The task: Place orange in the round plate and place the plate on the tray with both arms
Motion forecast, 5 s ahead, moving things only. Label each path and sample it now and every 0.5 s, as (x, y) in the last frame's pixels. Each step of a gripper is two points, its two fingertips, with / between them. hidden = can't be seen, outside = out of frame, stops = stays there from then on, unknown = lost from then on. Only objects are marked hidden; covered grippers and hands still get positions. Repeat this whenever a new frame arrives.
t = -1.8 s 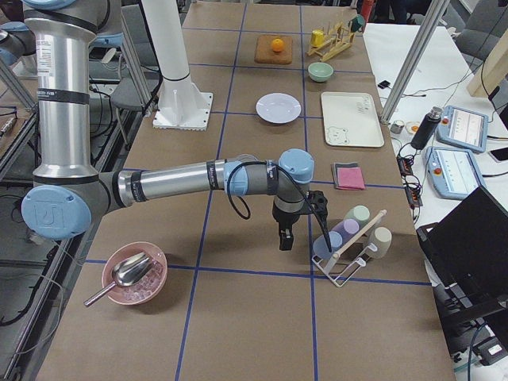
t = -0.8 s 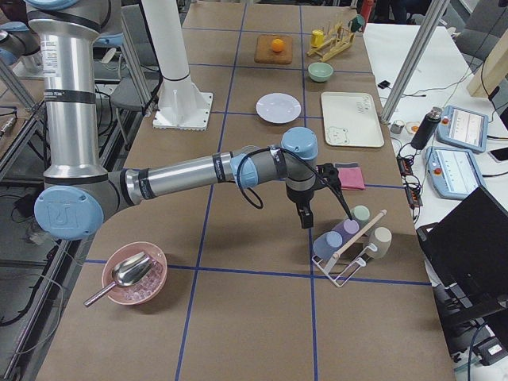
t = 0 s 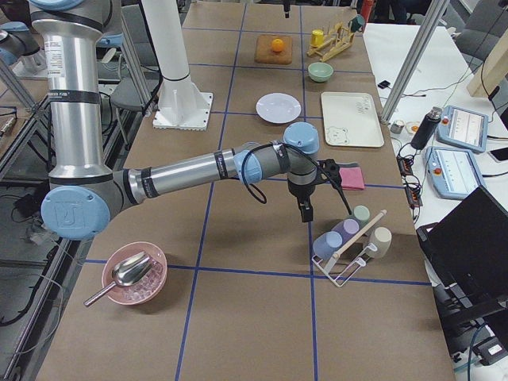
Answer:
orange: (277, 45) (277, 45) (277, 45) (277, 45) (277, 45) (278, 48) (281, 54) (284, 61) (283, 83) (281, 106) (279, 109)
robot's left gripper: (289, 9)/(288, 16) (286, 20)/(286, 28) (284, 26)/(283, 34) (281, 35)/(280, 43) (279, 40)/(278, 48) (279, 43)/(276, 50) (282, 40)/(280, 46) (284, 58)/(285, 65) (286, 89)/(289, 99) (281, 105)/(283, 115) (278, 105)/(280, 116)

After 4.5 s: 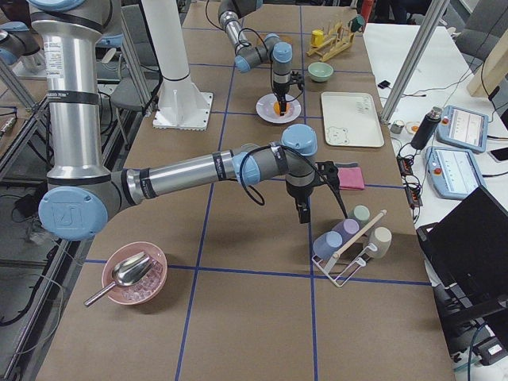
robot's left gripper: (280, 105)/(283, 115) (278, 104)/(280, 115) (281, 76)/(282, 86) (294, 30)/(291, 40) outside/(297, 0) outside stops
robot's right gripper: (298, 198)/(303, 221) (297, 197)/(303, 220) (298, 182)/(302, 206) (295, 151)/(295, 173) (281, 124)/(275, 144) (263, 112)/(256, 129) (259, 110)/(253, 124) (266, 112)/(260, 123) (272, 113)/(266, 124) (273, 117)/(271, 120) (281, 112)/(280, 113)

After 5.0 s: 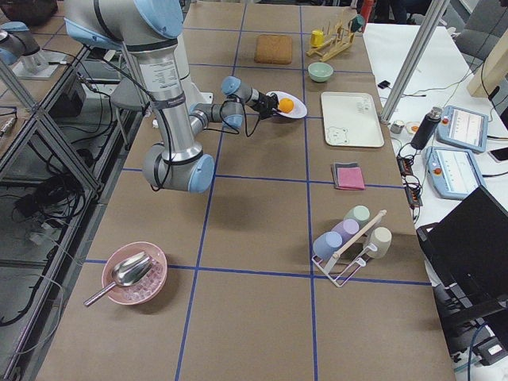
orange: (286, 106) (304, 101) (320, 101) (333, 105) (345, 108) (352, 110) hidden hidden (350, 111) stops
round white plate: (286, 105) (300, 100) (314, 101) (326, 105) (339, 110) (345, 112) stops
robot's right gripper: (280, 113)/(279, 115) (291, 104)/(290, 104) (317, 107)/(317, 107) (345, 110)/(344, 111) (341, 112)/(339, 115) (332, 102)/(323, 117) (333, 109)/(327, 125) (339, 147)/(346, 164) (311, 198)/(321, 221) (288, 220)/(297, 246) (286, 222)/(294, 248)

